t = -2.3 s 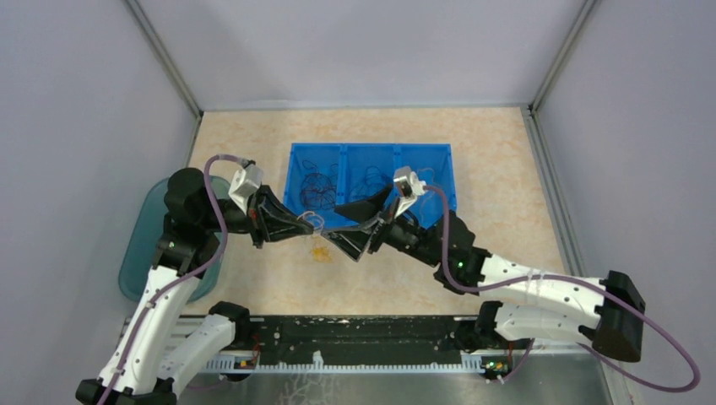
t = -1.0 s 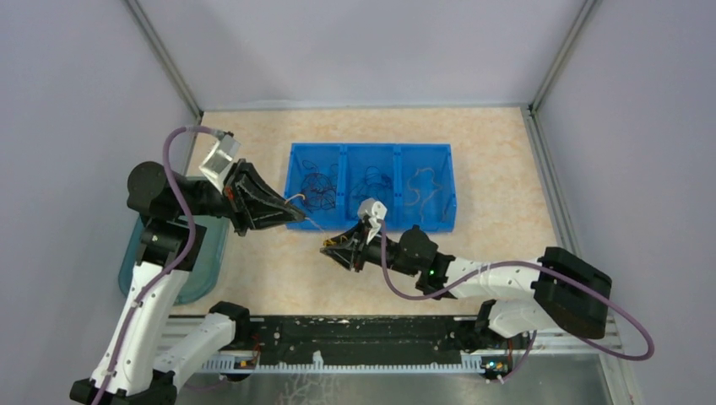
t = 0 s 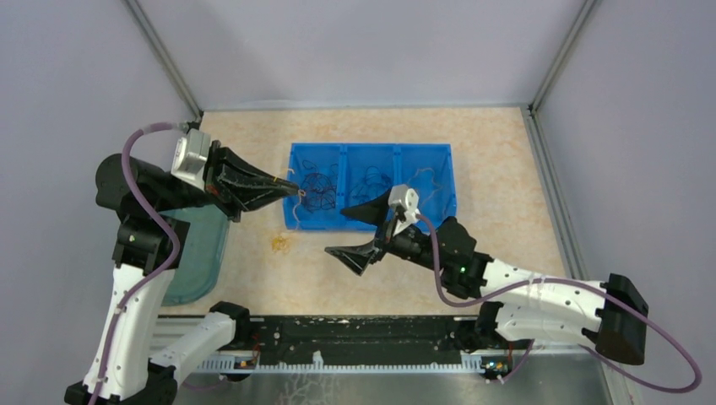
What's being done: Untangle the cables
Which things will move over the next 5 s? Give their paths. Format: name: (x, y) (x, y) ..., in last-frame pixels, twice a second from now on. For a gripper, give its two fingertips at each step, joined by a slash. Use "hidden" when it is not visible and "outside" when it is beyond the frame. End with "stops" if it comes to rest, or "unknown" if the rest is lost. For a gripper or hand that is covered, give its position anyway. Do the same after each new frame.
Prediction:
tangled yellow cable: (280, 242) (307, 243) (325, 250) (309, 256) (285, 257) (289, 253) (294, 247) (306, 229) (321, 217) (346, 226) (376, 227)
thin white cable: (296, 201) (299, 206) (303, 209) (298, 210) (289, 208) (292, 205) (295, 201) (299, 201) (305, 201) (318, 201) (336, 196)
robot's left gripper: (297, 186)/(297, 186) (297, 185)/(297, 185) (286, 167)/(286, 167) (274, 152)/(274, 152) (271, 158)/(271, 158) (278, 164)/(278, 164) (275, 165)/(275, 165) (267, 162)/(267, 162) (253, 151)/(253, 151) (254, 145)/(254, 145) (258, 135)/(258, 135)
robot's right gripper: (325, 246)/(340, 210) (302, 232)/(313, 207) (320, 258)/(328, 244) (326, 268)/(334, 255) (334, 254)/(351, 227) (292, 230)/(307, 198) (279, 221)/(289, 203) (285, 236)/(291, 224) (306, 261)/(312, 251) (328, 267)/(334, 259) (374, 243)/(374, 242)

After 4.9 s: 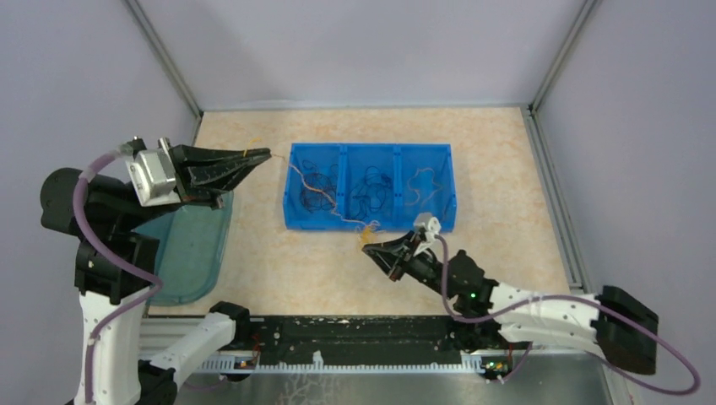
tangled yellow cable: (367, 234) (387, 222) (387, 224) (375, 246) (322, 274) (317, 270) (312, 264) (305, 258) (307, 243) (305, 233) (302, 233)
thin white cable: (329, 200) (346, 198) (349, 209) (345, 218) hidden hidden hidden hidden hidden (313, 217) (313, 218)
robot's left gripper: (269, 149)/(269, 149) (241, 133)/(241, 133) (218, 152)/(218, 152) (288, 223)/(294, 260) (308, 226)/(306, 264) (313, 250)/(308, 269) (310, 259)/(310, 259) (310, 251)/(310, 251) (314, 227)/(314, 227) (313, 221)/(313, 221) (312, 221)/(312, 221)
robot's right gripper: (364, 246)/(364, 245) (391, 248)/(392, 248) (406, 239)/(406, 238) (366, 242)/(367, 242) (324, 277)/(324, 276) (306, 279)/(306, 278) (304, 277)/(304, 276) (321, 254)/(327, 225) (326, 242)/(335, 215) (313, 232)/(317, 216) (313, 221)/(314, 221)

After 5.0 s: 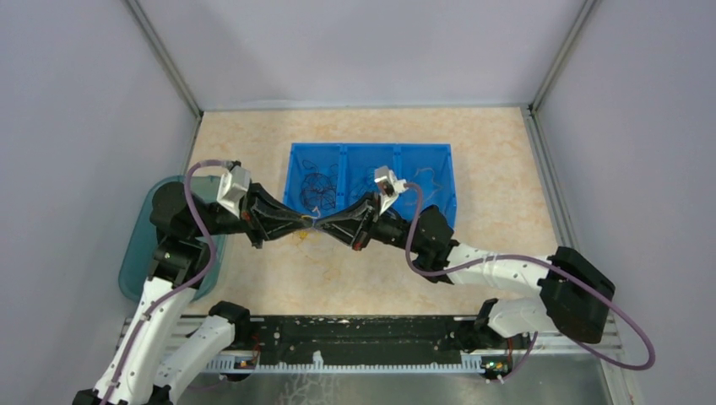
tangled yellow cable: (302, 233) (325, 234) (350, 271) (350, 272) (350, 272) (350, 271) (349, 269) (344, 266) (321, 260) (317, 266) (318, 258)
robot's left gripper: (312, 220)/(312, 221) (307, 216)/(307, 218) (307, 212)/(309, 235) (312, 236)/(313, 259) (311, 237)/(311, 261) (310, 237)/(310, 261) (309, 237)/(309, 262) (310, 239)/(309, 263) (315, 247)/(312, 269) (312, 257)/(312, 257) (308, 251)/(308, 261)
robot's right gripper: (315, 222)/(315, 221) (354, 221)/(355, 221) (363, 222)/(364, 221) (350, 251)/(358, 236) (354, 284)/(362, 272) (344, 274)/(352, 265) (348, 282)/(353, 274) (343, 268)/(343, 268) (324, 264)/(324, 263) (317, 258)/(317, 257) (326, 246)/(326, 246)

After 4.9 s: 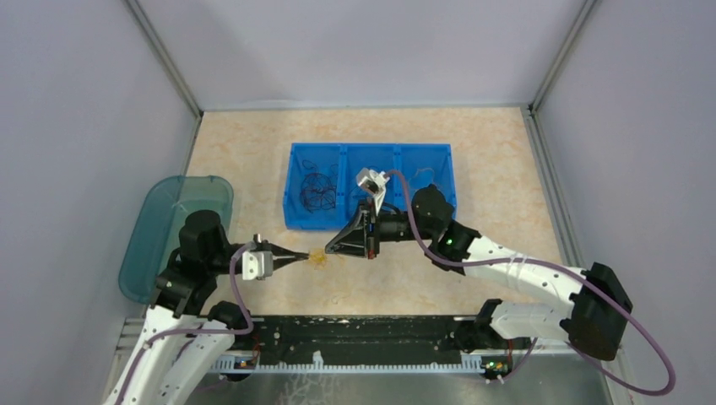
tangled yellow cable: (318, 258) (320, 259) (313, 264) (306, 265) (309, 263) (309, 252) (312, 242) (320, 249) (286, 233) (293, 232) (294, 234)
thin white cable: hidden hidden hidden hidden hidden hidden hidden (307, 228) (286, 229) (297, 224) (296, 226)
robot's left gripper: (309, 255)/(309, 257) (308, 233)/(307, 267) (314, 244)/(312, 264) (313, 258)/(313, 258) (313, 256)/(313, 256) (315, 239)/(315, 239) (313, 230)/(313, 230) (306, 219)/(306, 219) (303, 207)/(303, 207) stops
robot's right gripper: (325, 248)/(325, 247) (327, 249)/(327, 249) (315, 253)/(315, 253) (302, 256)/(302, 256) (327, 252)/(330, 225) (316, 254)/(320, 225) (292, 249)/(292, 239) (315, 258)/(315, 254) (322, 262)/(329, 231) (296, 239)/(304, 199) (284, 225)/(285, 209)

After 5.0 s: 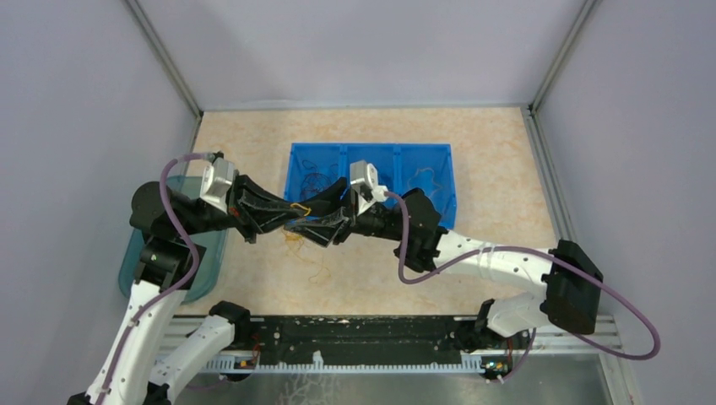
tangled yellow cable: (294, 234) (295, 236) (290, 244) (287, 240) (294, 249) (305, 258) (314, 265) (329, 287) (338, 302) stops
thin white cable: (295, 226) hidden hidden (298, 210) (295, 196) (289, 185) (258, 157) (224, 186) (244, 204) (307, 185) (312, 204)
robot's left gripper: (307, 209)/(307, 209) (308, 209)/(308, 209) (307, 206)/(307, 206) (305, 190)/(305, 190) (296, 173)/(296, 173) (272, 150)/(272, 150) (227, 103)/(227, 103) (120, 8)/(120, 8) (255, 75)/(255, 75) (307, 102)/(307, 102) (311, 120)/(311, 120)
robot's right gripper: (283, 225)/(285, 210) (278, 228)/(278, 220) (274, 234)/(274, 226) (271, 243)/(272, 236) (283, 260)/(283, 254) (296, 267)/(297, 262) (306, 273)/(307, 267) (312, 278)/(315, 271) (324, 256)/(332, 239) (353, 216)/(368, 199) (296, 201)/(304, 179)

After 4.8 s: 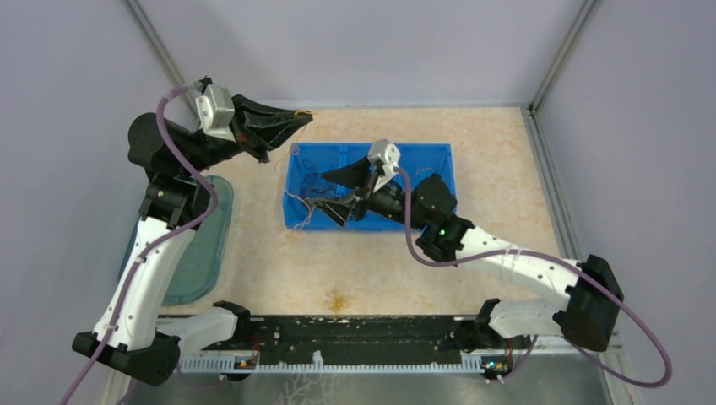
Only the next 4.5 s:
thin white cable: (300, 208) (338, 196) (377, 184) (414, 179) (420, 184) (416, 188) (415, 191) (419, 195) (424, 199) (424, 202)
robot's left gripper: (311, 114)/(311, 114) (310, 125)/(310, 125) (312, 145)/(312, 147) (322, 161)/(331, 190) (311, 154)/(324, 187) (306, 153)/(319, 189) stops
robot's right gripper: (310, 198)/(321, 175) (291, 211)/(293, 203) (348, 170)/(348, 169) (419, 159)/(420, 159) (417, 181)/(418, 181) (405, 181)/(406, 181) (401, 184)/(402, 184) (418, 191)/(418, 191) (420, 187)/(421, 187) (409, 179)/(421, 178)

